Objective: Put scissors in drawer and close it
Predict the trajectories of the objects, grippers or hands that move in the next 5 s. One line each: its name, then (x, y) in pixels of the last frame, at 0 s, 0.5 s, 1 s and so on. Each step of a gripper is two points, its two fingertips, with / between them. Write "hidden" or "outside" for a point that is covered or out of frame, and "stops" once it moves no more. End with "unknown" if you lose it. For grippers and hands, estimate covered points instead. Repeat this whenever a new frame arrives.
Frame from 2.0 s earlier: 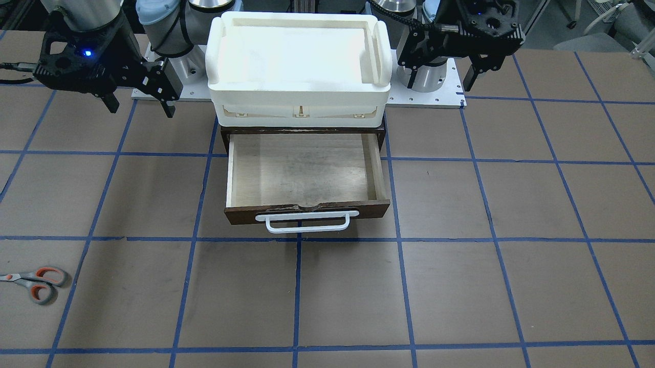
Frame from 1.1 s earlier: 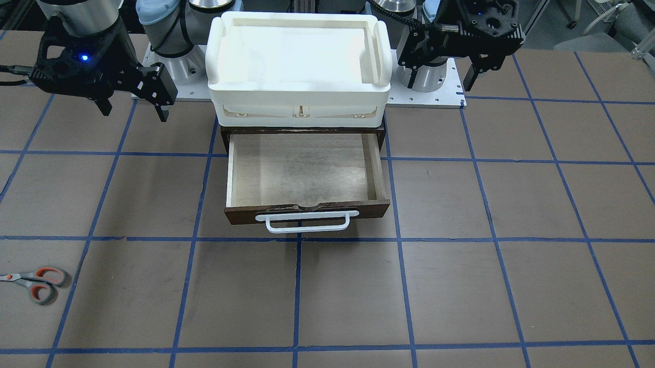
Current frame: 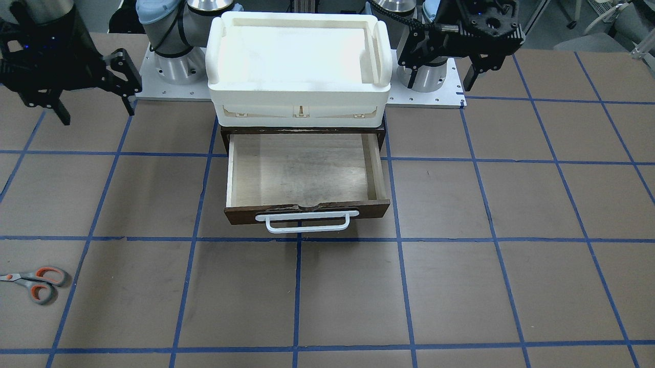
robot's right gripper: (134, 109)/(77, 119) (82, 132)/(29, 159) (29, 173)/outside (30, 206)/(4, 245) (30, 218)/(11, 256) (30, 230)/(11, 267) (29, 240)/(12, 276) (42, 235)/(30, 271) (47, 232)/(36, 267) (46, 235)/(38, 262) (41, 240)/(38, 253)

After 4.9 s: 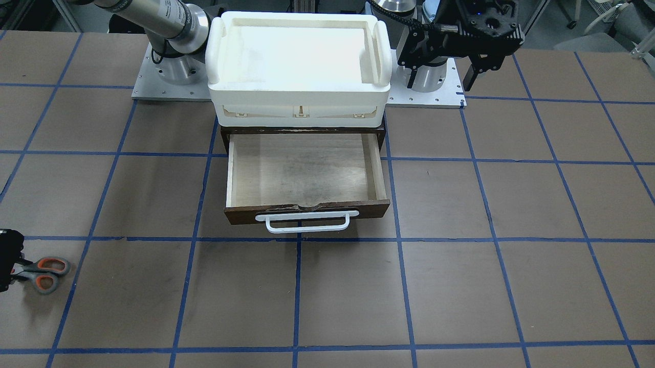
orange and grey scissors: (20, 273) (34, 258) (48, 243) (77, 228) (141, 213) (208, 197) (265, 183) (287, 181) (310, 180) (319, 183) (319, 189)
robot's right gripper: (43, 240)/(40, 253) (32, 240)/(28, 253) (32, 234)/(28, 248) (84, 212)/(81, 227) (173, 191)/(173, 206) (243, 170)/(245, 183) (286, 159)/(288, 172) (303, 155)/(305, 167) (314, 156)/(316, 168) (314, 157)/(317, 169) (315, 152)/(318, 173)

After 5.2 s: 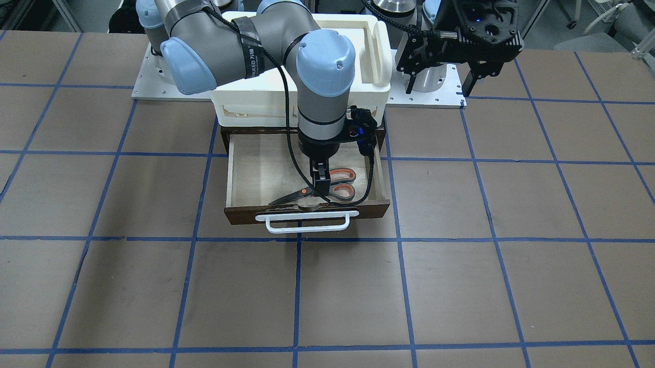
orange and grey scissors: (319, 191) (319, 191) (319, 191) (319, 191) (319, 191) (319, 191) (319, 188) (318, 176) (318, 164) (317, 156) hidden
wooden drawer with white handle: (306, 181) (306, 181) (306, 181) (306, 181) (306, 181) (306, 181) (306, 178) (305, 170) (304, 162) (304, 155) (303, 151)
robot's left gripper: (463, 91)/(410, 88) (462, 100)/(409, 97) (431, 148)/(379, 145) (378, 202)/(329, 200) (347, 236)/(302, 233) (330, 241)/(289, 238) (328, 237)/(289, 232) (331, 215)/(291, 211) (333, 196)/(293, 192) (342, 168)/(303, 165) (345, 150)/(306, 146)
robot's right gripper: (315, 146)/(318, 177) (296, 150)/(285, 188) (257, 169)/(214, 191) (211, 165)/(158, 174) (186, 157)/(132, 162) (184, 156)/(129, 160) (182, 155)/(128, 159) (182, 154)/(127, 154) (183, 154)/(129, 153) stops

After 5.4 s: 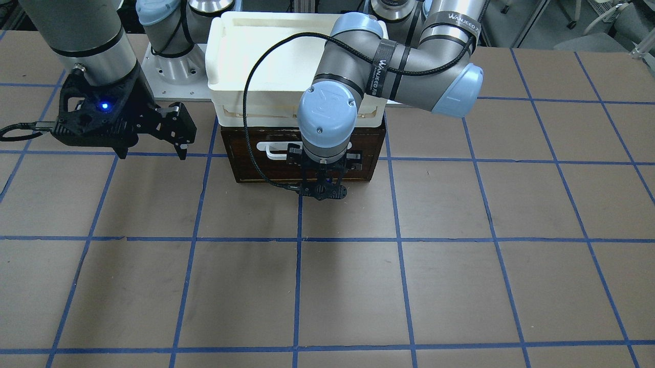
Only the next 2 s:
robot's left gripper: (345, 151)/(307, 147) (352, 163)/(308, 159) (386, 117)/(335, 114) (432, 102)/(381, 99) (457, 117)/(405, 115)

